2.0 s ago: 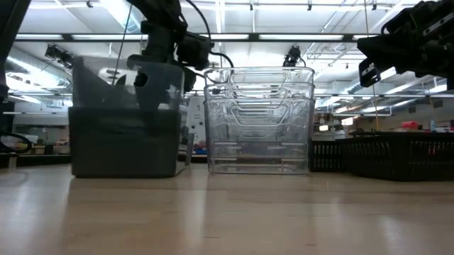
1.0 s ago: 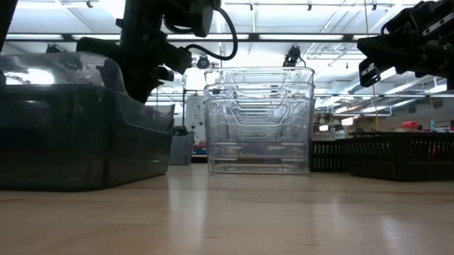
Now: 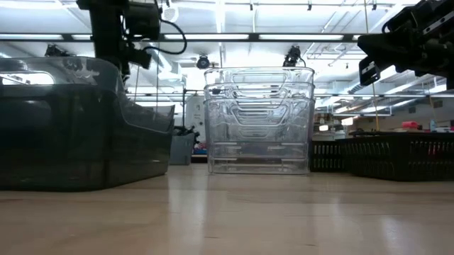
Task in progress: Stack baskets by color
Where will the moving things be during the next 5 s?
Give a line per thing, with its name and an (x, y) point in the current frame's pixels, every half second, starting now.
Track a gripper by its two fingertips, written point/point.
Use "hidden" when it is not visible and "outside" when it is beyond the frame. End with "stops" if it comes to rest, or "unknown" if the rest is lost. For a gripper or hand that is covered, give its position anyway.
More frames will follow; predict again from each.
smoky gray plastic bin: (75, 116) (75, 116) (75, 116) (75, 116) (75, 116) (75, 116) (75, 116) (72, 116) (68, 115) (64, 115) (49, 115)
smoky gray plastic bin: (74, 138) (74, 138) (74, 138) (74, 138) (74, 138) (74, 138) (74, 138) (71, 138) (67, 138) (63, 137) (48, 137)
smoky gray plastic bin: (160, 145) (160, 145) (160, 145) (160, 145) (150, 133) (140, 110) (125, 69) (107, 50) (87, 48) (67, 46) (52, 59)
robot's left gripper: (118, 107)/(117, 109) (118, 121)/(110, 126) (119, 134)/(104, 140) (119, 139)/(110, 143) (118, 142)/(118, 142) (125, 102)/(125, 102) (123, 40)/(123, 40) outside outside outside outside

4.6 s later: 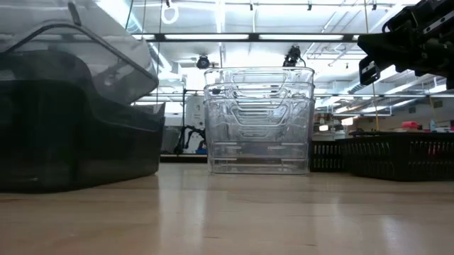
smoky gray plastic bin: (58, 115) (47, 115) (62, 119) (66, 121) (67, 122) (67, 122) (67, 122) (70, 121) (59, 121) (49, 122) (48, 122)
smoky gray plastic bin: (57, 137) (46, 137) (62, 138) (65, 139) (66, 139) (66, 139) (66, 139) (69, 139) (58, 139) (49, 139) (48, 139)
smoky gray plastic bin: (62, 47) (50, 62) (67, 65) (72, 71) (73, 72) (73, 72) (73, 72) (73, 69) (61, 76) (51, 93) (49, 102)
robot's left gripper: outside outside (59, 1)/outside outside (47, 16)/outside (49, 20)/(12, 10) (59, 43)/(35, 34) (42, 29)/(40, 29) (1, 34)/outside outside (23, 50)/outside

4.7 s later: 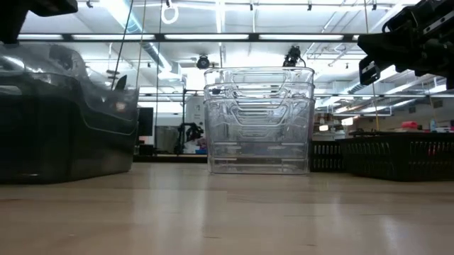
robot's left gripper: (6, 45)/outside (60, 39)/(30, 29) (97, 51)/(94, 49) (104, 80)/(105, 81) (118, 78)/(119, 78) (158, 69)/(158, 69) (121, 69)/(121, 69) (108, 78)/(108, 78) (108, 71)/(108, 71) (107, 73)/(107, 73) (106, 82)/(106, 82)

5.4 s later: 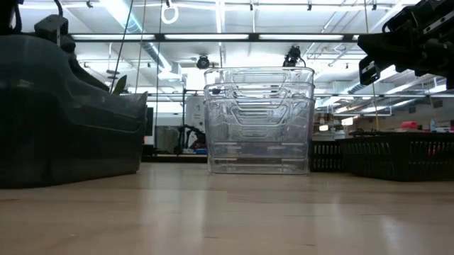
smoky gray plastic bin: (46, 98) (41, 91) stops
stack of clear plastic bins: (259, 120) (259, 120) (259, 120) (259, 120) (259, 120) (259, 120) (252, 121) (233, 121) (215, 121) (207, 121) (206, 121)
robot's left gripper: (106, 94)/(106, 94) (105, 70)/(105, 70) (86, 38)/(86, 38) (80, 26)/(76, 23) (79, 44)/(75, 41) stops
robot's right gripper: (358, 39)/(357, 40) (358, 39)/(357, 40) (358, 39)/(357, 40) (359, 38)/(357, 39) (357, 32)/(356, 33) (340, 40)/(340, 41) (344, 85)/(343, 86) (330, 99)/(330, 100) (281, 115)/(281, 116) (266, 95)/(266, 96) (318, 81)/(316, 85)

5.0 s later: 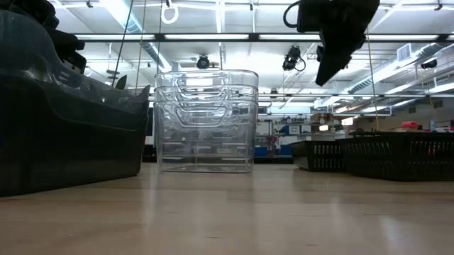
black slotted basket: (322, 156) (322, 156) (322, 156) (322, 156) (320, 154) (331, 116) (346, 124) (362, 132) (374, 139) (373, 144) (372, 152)
robot's right gripper: (318, 81)/(316, 85) (319, 116)/(316, 120) (319, 147)/(313, 142) (322, 164)/(316, 159) (320, 159)/(319, 159) (325, 119)/(325, 119) (374, 123)/(373, 123) (384, 141)/(384, 141) (370, 137)/(367, 136) (356, 125)/(351, 124) (364, 118)/(354, 121)

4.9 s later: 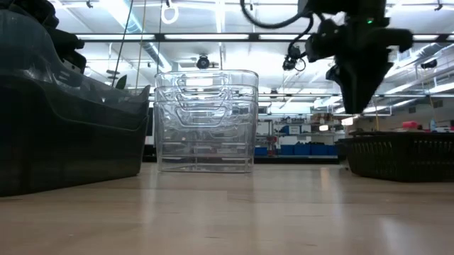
black slotted basket: (372, 152) (372, 152) (371, 152) (367, 152) (353, 153) (348, 153) stops
black slotted basket: (407, 157) (407, 157) (407, 156) (406, 149) (400, 118) (369, 110) (348, 123) (348, 140) (348, 149) stops
black slotted basket: (372, 157) (372, 157) (371, 157) (367, 157) (353, 157) (348, 157) stops
robot's right gripper: (356, 114)/(348, 117) (361, 120)/(362, 126) (370, 150)/(375, 151) (383, 160)/(384, 159) (408, 112)/(408, 112) (365, 106)/(364, 106) (350, 133)/(350, 133) (341, 135)/(342, 136) (330, 99)/(332, 102) (326, 84)/(327, 91) (332, 84)/(330, 94)

